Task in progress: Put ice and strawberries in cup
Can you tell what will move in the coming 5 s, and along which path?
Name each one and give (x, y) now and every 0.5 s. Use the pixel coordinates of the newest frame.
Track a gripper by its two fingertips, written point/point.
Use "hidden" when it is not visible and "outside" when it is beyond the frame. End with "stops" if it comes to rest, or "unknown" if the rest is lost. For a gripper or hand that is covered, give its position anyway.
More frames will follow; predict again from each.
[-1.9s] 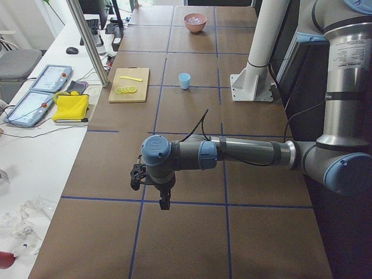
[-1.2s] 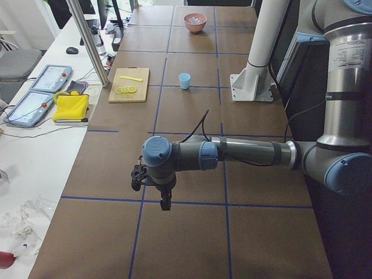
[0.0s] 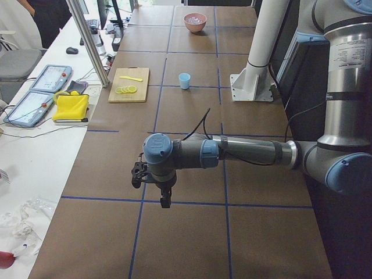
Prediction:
clear ice cube: (192, 20) (192, 20) (192, 20) (192, 20) (192, 20) (192, 20) (192, 20) (192, 20) (192, 20) (189, 16) (186, 11)
robot's right gripper: (182, 2)/outside (186, 7)/(183, 3) (191, 12)/(187, 8) (192, 16)/(188, 13) (193, 18)/(189, 15) (193, 19)/(189, 16) (193, 20)/(189, 17) (193, 20)/(190, 17) (192, 19)/(191, 18) (191, 18)/(190, 17) (188, 11)/(187, 10)

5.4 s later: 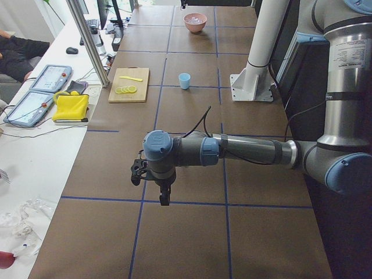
clear ice cube: (184, 8) (185, 27) (186, 46) (187, 62) (186, 67) (186, 73) hidden hidden hidden hidden hidden
robot's right gripper: (184, 8)/(183, 7) (177, 18)/(176, 17) (183, 47)/(183, 46) (187, 64)/(187, 62) (186, 72)/(186, 70) (186, 74)/(186, 72) (186, 75)/(186, 72) (186, 76)/(186, 69) (186, 76)/(186, 68) (183, 67)/(183, 59) (187, 38)/(185, 30)

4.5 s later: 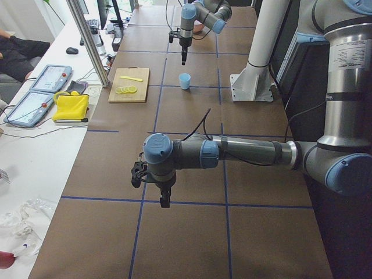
robot's left gripper: (168, 203)/(170, 181) (168, 202)/(169, 180) (167, 200)/(169, 178) (167, 197)/(169, 175) (167, 197)/(169, 175) (167, 196)/(169, 175) (167, 196)/(169, 175) (167, 195)/(169, 174) stops
robot's right gripper: (183, 65)/(183, 57) (187, 36)/(186, 28) (190, 19)/(186, 11) (192, 13)/(187, 7) (194, 11)/(188, 5) (194, 12)/(190, 8) (194, 13)/(190, 10) (193, 14)/(190, 12) (194, 17)/(192, 15) stops

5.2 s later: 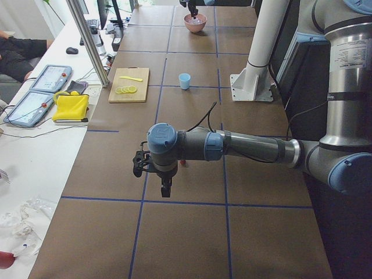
clear ice cube: (195, 20) (195, 20) (195, 20) (195, 20) (195, 20) (195, 19) (194, 15) (193, 12) (188, 14) (181, 20) (180, 37)
robot's right gripper: (195, 18)/(193, 16) (195, 19)/(193, 17) (195, 19)/(193, 17) (196, 19)/(194, 17) (196, 19)/(194, 17) (196, 19)/(194, 17) (196, 18)/(194, 17) (194, 14)/(193, 13) (188, 7)/(187, 6) (178, 16)/(177, 15) (180, 38)/(180, 37)

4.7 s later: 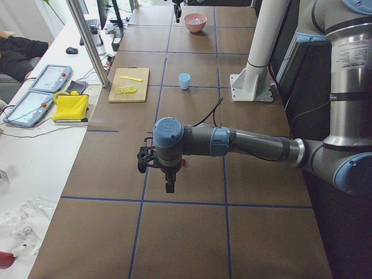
clear ice cube: (178, 23) (181, 46) (183, 67) (184, 74) (184, 75) (185, 76) hidden hidden hidden hidden hidden
robot's right gripper: (178, 23)/(177, 22) (182, 48)/(182, 47) (183, 67)/(183, 66) (184, 74)/(184, 73) (185, 76)/(185, 74) (185, 76)/(185, 73) (185, 76)/(185, 71) (185, 76)/(185, 68) (184, 65)/(184, 57) (182, 35)/(180, 28) (184, 15)/(181, 9)

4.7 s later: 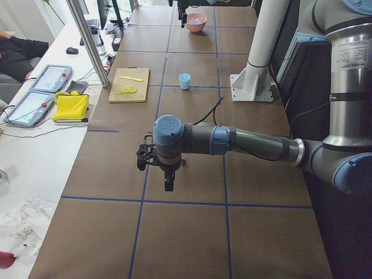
robot's right gripper: (182, 27)/(179, 20) (187, 12)/(184, 6) (194, 12)/(190, 8) (197, 16)/(193, 12) (198, 18)/(195, 14) (199, 21)/(196, 17) (201, 21)/(197, 17) stops

